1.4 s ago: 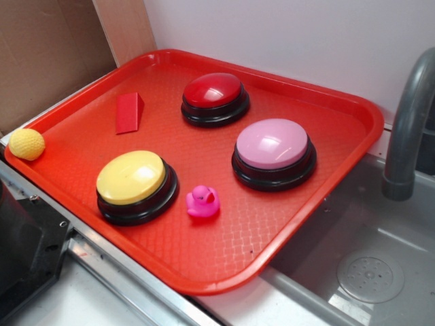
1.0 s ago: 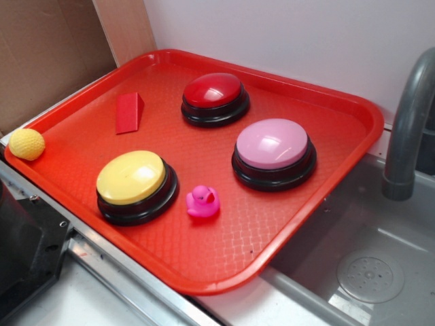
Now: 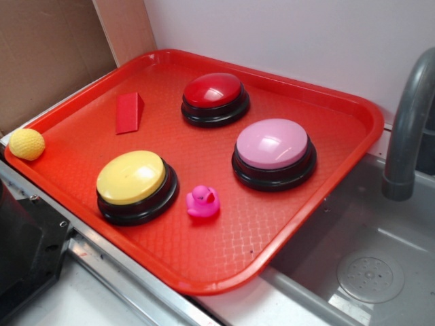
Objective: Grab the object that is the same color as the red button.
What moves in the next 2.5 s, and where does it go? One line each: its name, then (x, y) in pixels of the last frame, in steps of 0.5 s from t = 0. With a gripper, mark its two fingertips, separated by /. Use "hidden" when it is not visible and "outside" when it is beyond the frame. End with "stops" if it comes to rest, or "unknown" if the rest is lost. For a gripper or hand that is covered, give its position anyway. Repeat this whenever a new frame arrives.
robot's right gripper: outside outside (65, 38)/(112, 36) (94, 90)/(138, 90) (102, 103)/(146, 102) (116, 117)/(155, 118)

